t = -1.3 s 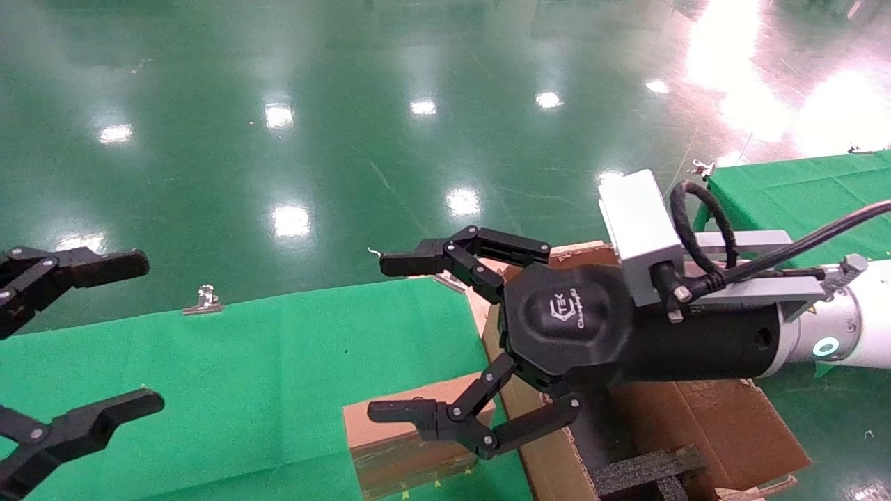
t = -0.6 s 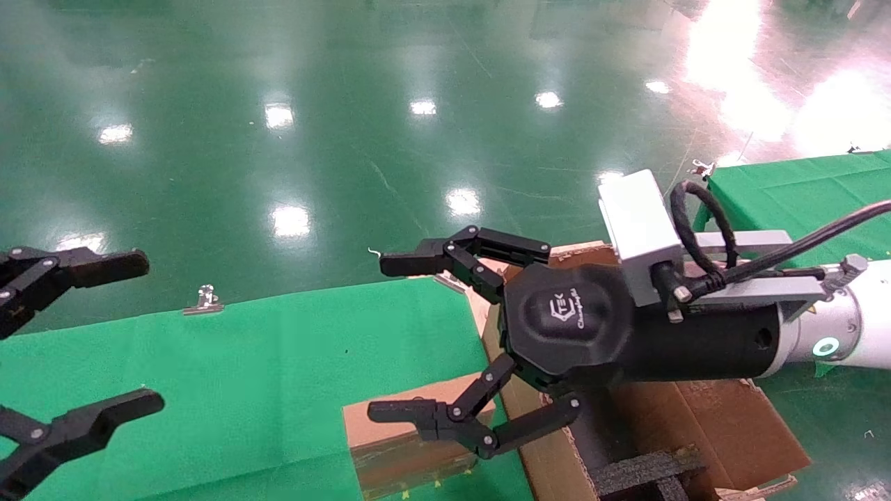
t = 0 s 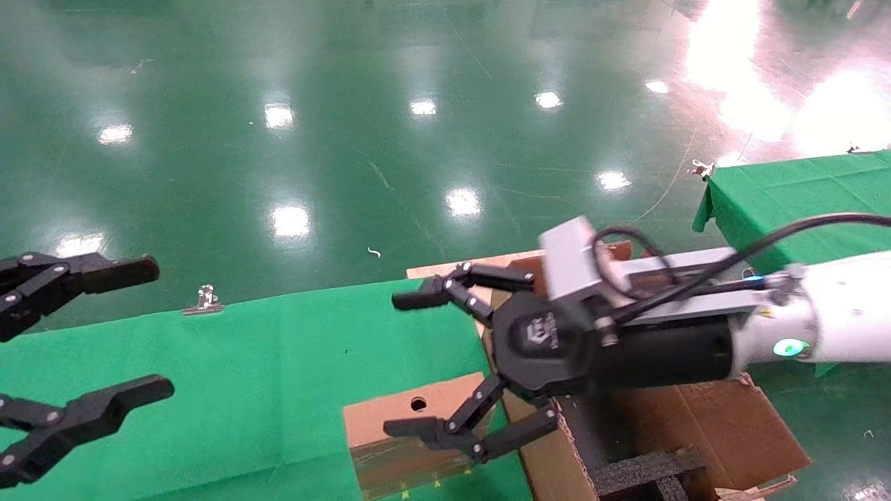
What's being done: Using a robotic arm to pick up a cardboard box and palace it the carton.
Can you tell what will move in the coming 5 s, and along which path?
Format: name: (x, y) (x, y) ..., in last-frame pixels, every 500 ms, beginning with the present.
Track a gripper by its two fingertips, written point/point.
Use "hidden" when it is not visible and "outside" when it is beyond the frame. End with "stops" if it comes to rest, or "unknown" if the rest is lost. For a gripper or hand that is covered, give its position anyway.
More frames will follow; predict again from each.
small cardboard box: (418, 437) (418, 437) (418, 437) (418, 437) (418, 437) (416, 426) (416, 351) (469, 234) (601, 240) (647, 297) (668, 313)
robot's left gripper: (49, 407)/(36, 287) (66, 379)/(56, 300) (74, 348)/(70, 322) (74, 341)/(72, 328) (72, 358)/(66, 313) (59, 391)/(47, 293) (45, 412)/(32, 284) stops
robot's right gripper: (386, 424)/(388, 323) (406, 447)/(400, 371) (433, 444)/(415, 380) (446, 444)/(423, 384) (440, 442)/(421, 390) (432, 432)/(421, 402) (422, 346)/(417, 328) (466, 232)/(463, 214) (611, 232)/(611, 215) (674, 293)/(675, 276) (672, 297)/(675, 281)

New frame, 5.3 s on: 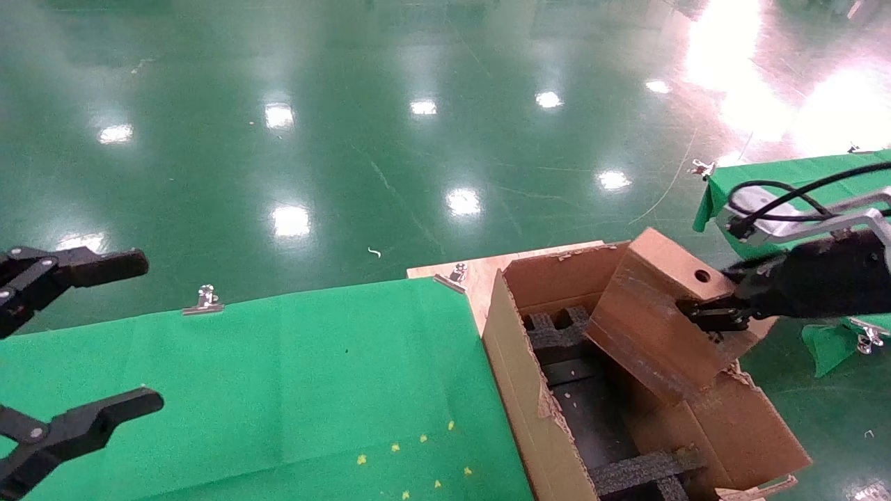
small cardboard box: (678, 316) (691, 328) (700, 340) (692, 351) (679, 365) (664, 376) (654, 383) (650, 388) (649, 390) (650, 391) (631, 404)
robot's right gripper: (683, 299)/(691, 288) (703, 319)/(715, 314) (705, 323)/(718, 319) (699, 332)/(712, 329) (684, 348)/(696, 344) (664, 363)/(675, 359) (651, 374)/(662, 370) (645, 383)/(655, 379) (643, 386)/(653, 382) (641, 383)/(660, 375) (625, 339)/(659, 326)

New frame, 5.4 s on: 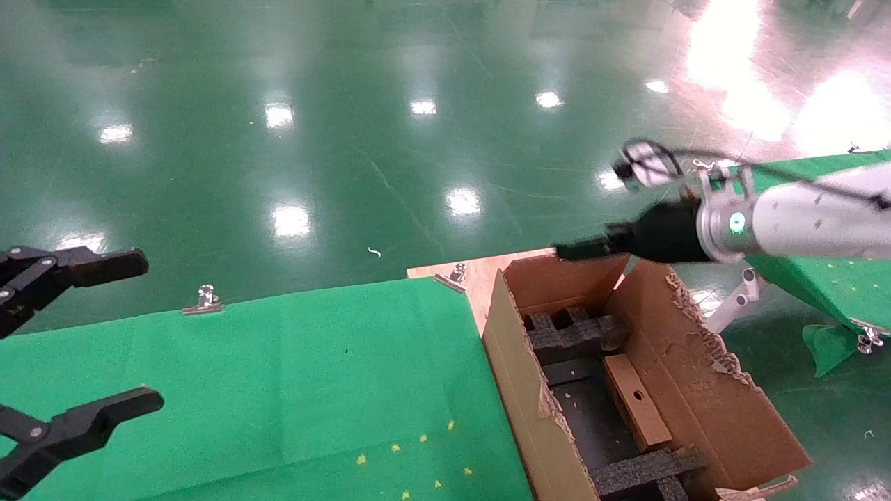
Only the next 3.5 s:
robot's right gripper: (566, 261)/(606, 247) (488, 231)/(527, 221) (471, 243)/(509, 229) (429, 279)/(460, 248) (395, 318)/(418, 264) (376, 364)/(389, 276) (374, 406)/(378, 286) (374, 407)/(378, 286)

